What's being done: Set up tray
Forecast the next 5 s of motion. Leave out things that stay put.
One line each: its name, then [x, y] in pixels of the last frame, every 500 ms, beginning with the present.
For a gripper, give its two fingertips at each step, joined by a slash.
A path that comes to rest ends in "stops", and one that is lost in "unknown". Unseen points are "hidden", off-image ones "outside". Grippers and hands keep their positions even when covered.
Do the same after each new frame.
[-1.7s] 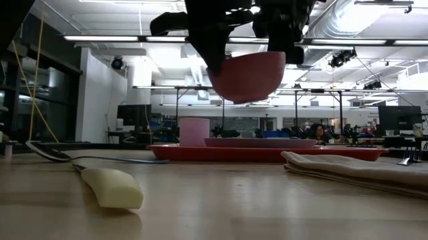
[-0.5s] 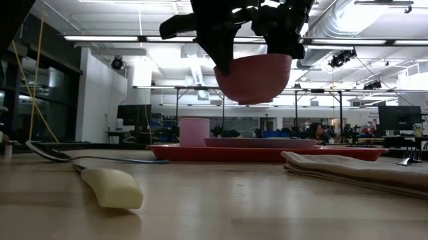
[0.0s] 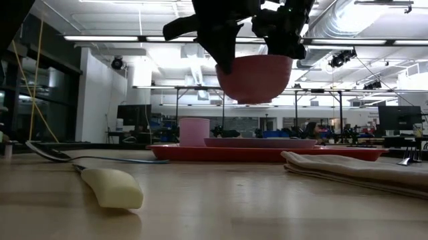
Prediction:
pink bowl: [254, 79] [263, 85] [269, 90] [266, 91] [258, 98] [248, 107] [248, 111] [250, 118] [253, 124] [255, 125] [256, 126]
robot's left gripper: [232, 69]/[228, 71] [233, 67]/[228, 70] [199, 75]/[195, 77] [175, 70]/[174, 71] [160, 19]/[162, 18] outside outside outside [164, 10]/[166, 6] [167, 25]/[168, 21] [171, 25]/[172, 21]
robot's right gripper: [270, 78]/[270, 78] [276, 81]/[276, 81] [275, 82]/[275, 82] [273, 83]/[273, 83] [269, 85]/[269, 85] [258, 101]/[258, 101] [260, 105]/[260, 105] [263, 118]/[263, 118] [266, 118]/[266, 118] stops

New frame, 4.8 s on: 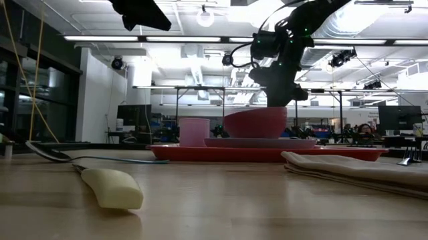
robot's left gripper: [170, 27]/[170, 23] [171, 25]/[171, 21] [170, 26]/[171, 23] [169, 28]/[170, 24] [169, 28]/[169, 24] [167, 28]/[167, 23] [156, 26]/[155, 20] [151, 38]/[151, 33] [152, 46]/[152, 41] stops
robot's right gripper: [268, 119]/[268, 119] [274, 128]/[274, 128] [272, 128]/[272, 128] [272, 128]/[272, 128] [271, 120]/[274, 121] [276, 94]/[279, 96] [308, 55]/[310, 58] [337, 33]/[336, 39] [356, 64]/[352, 68] [365, 116]/[355, 117] [356, 119]/[338, 122]

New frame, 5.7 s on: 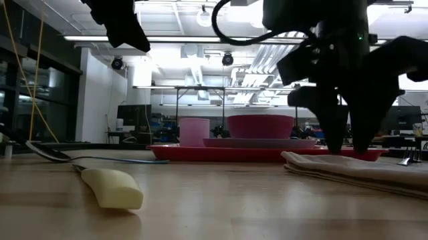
beige folded napkin: [361, 173] [362, 174] [363, 175] [370, 174] [376, 161] [372, 151] [362, 145] [358, 143] [354, 140] [344, 140] [334, 143]
robot's right gripper: [360, 157]/[339, 156] [364, 178]/[345, 176] [359, 178]/[358, 178] [369, 177]/[369, 177] [368, 145]/[368, 145] [373, 121]/[373, 121] [352, 117]/[352, 117] [342, 119]/[342, 119] [335, 123]/[335, 123] [332, 126]/[332, 126] [320, 134]/[320, 134]

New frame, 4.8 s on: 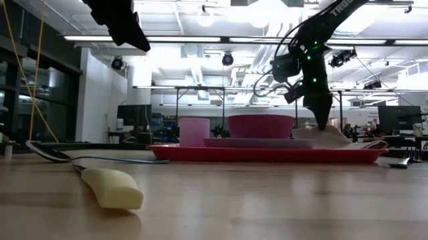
robot's left gripper: [150, 49]/[148, 44] [150, 48]/[148, 44] [149, 49]/[147, 45] [149, 49]/[147, 46] [149, 50]/[147, 46] [146, 48]/[144, 43] [146, 48]/[144, 43] [147, 47]/[144, 43] [146, 48]/[143, 43] [144, 50]/[141, 46] [142, 49]/[139, 45]
robot's right gripper: [324, 131]/[324, 131] [314, 138]/[314, 138] [315, 145]/[315, 145] [314, 145]/[314, 145] [313, 145]/[313, 145] [316, 145]/[316, 144] [314, 140]/[316, 138] [322, 134]/[324, 134] [315, 135]/[316, 135] [311, 145]/[312, 145] [305, 152]/[307, 151]

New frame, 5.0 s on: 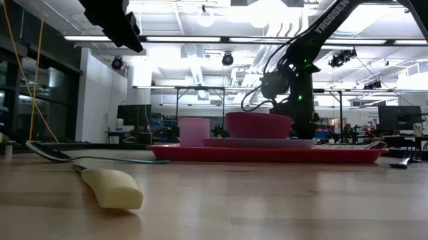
robot's right gripper: [305, 152]/[307, 151] [304, 152]/[306, 151] [303, 141]/[305, 140] [313, 141]/[315, 140] [310, 145]/[313, 144] [311, 153]/[313, 151] [305, 152]/[307, 151] [306, 152]/[309, 151] [313, 142]/[315, 142] [339, 154]/[342, 155] [328, 151]/[331, 151]

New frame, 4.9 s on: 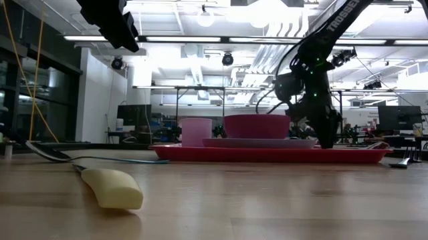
robot's left gripper: [138, 49]/[135, 44] [138, 49]/[134, 43] [138, 48]/[135, 42] [138, 48]/[134, 42] [138, 47]/[134, 42] [138, 47]/[134, 42] [139, 46]/[136, 41] [135, 42]/[131, 35] [135, 42]/[131, 35] [135, 42]/[131, 35] [126, 55]/[123, 49]
robot's right gripper: [327, 151]/[330, 151] [332, 141]/[336, 142] [340, 141]/[343, 142] [344, 155]/[348, 156] [339, 158]/[343, 159] [338, 154]/[342, 156] [345, 133]/[349, 134] [371, 108]/[376, 112] [394, 99]/[401, 104] [394, 96]/[397, 102] [408, 88]/[421, 94]

